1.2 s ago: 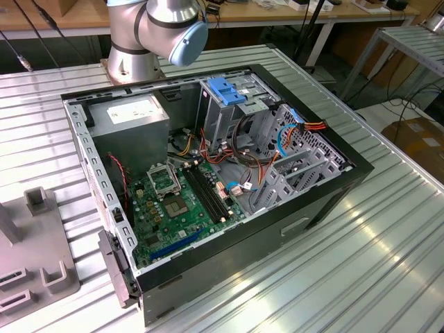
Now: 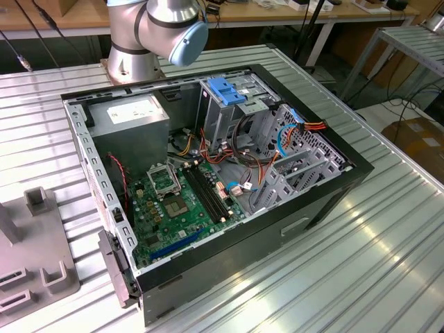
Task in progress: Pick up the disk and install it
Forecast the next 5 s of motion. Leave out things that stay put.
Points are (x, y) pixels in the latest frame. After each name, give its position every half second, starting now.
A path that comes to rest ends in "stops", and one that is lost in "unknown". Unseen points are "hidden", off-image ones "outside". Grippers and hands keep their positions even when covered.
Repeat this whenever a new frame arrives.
hard disk in blue caddy: hidden hidden hidden hidden hidden hidden hidden (1, 113) (4, 103) (8, 92) (12, 80)

